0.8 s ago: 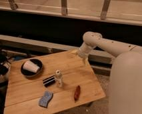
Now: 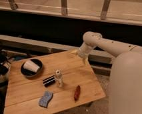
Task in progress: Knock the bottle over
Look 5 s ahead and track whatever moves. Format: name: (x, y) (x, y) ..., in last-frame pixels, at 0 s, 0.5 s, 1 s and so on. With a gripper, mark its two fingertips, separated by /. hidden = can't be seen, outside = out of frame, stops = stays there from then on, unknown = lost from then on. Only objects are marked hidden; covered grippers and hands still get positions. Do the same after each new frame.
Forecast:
robot's right gripper: (71, 57)/(85, 67) (71, 57)/(85, 67) (71, 57)/(85, 67) (70, 59)/(85, 68) (70, 60)/(85, 68) (70, 61)/(86, 68) (70, 62)/(86, 69) (70, 64)/(86, 70) (70, 65)/(86, 71) (70, 66)/(87, 72) (71, 67)/(87, 72)

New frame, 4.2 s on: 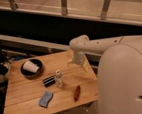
robot's right gripper: (70, 66)/(87, 72) (70, 67)/(87, 72) (71, 67)/(87, 73) (71, 68)/(88, 73) (71, 69)/(88, 73) (71, 69)/(88, 73) (71, 69)/(89, 72) (73, 70)/(87, 72) (73, 70)/(87, 72) (74, 70)/(85, 72) (75, 72)/(82, 73)

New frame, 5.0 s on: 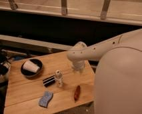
robot's right gripper: (75, 72)/(82, 73) (77, 74)/(79, 75) (73, 79)/(75, 79) (68, 82)/(70, 82) (63, 82)/(65, 82) (64, 83)/(66, 83) (59, 80)/(62, 80) (61, 79)/(64, 78) (64, 75)/(66, 74) (65, 76)/(67, 76) (67, 76)/(69, 76)

